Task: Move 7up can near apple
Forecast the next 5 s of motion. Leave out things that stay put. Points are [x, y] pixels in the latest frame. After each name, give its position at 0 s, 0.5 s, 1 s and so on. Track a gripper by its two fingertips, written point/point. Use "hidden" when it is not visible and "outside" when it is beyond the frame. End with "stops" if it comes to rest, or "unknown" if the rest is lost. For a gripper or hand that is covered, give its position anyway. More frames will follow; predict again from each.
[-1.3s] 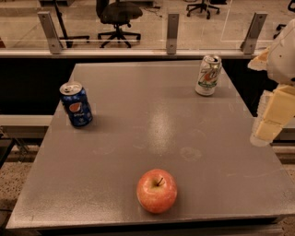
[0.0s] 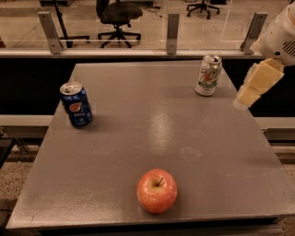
white 7up can: [208, 76] [208, 76] [208, 76] [208, 76] [208, 76] [209, 75] [208, 74] [206, 72] [201, 76] [195, 86] [189, 103]
robot gripper: [239, 107]/[251, 48] [227, 91]/[248, 44] [216, 83]/[244, 44] [207, 79]/[238, 46] [201, 79]/[226, 54] [203, 77]/[212, 64] [203, 76]/[207, 66] [202, 75]/[206, 65] [198, 80]/[202, 68] [193, 91]/[197, 77] [189, 108]/[191, 91]

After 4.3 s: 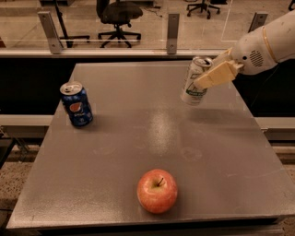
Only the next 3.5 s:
white 7up can: [196, 81] [191, 97] [185, 114] [180, 124] [175, 133] [170, 141] [168, 145] [173, 149]
robot gripper: [195, 85]/[199, 72] [190, 102]/[193, 86] [186, 120]/[188, 101] [182, 130]/[183, 109] [178, 141]/[178, 116] [174, 149]/[174, 122] [172, 154]/[171, 124] [185, 175]/[171, 110]

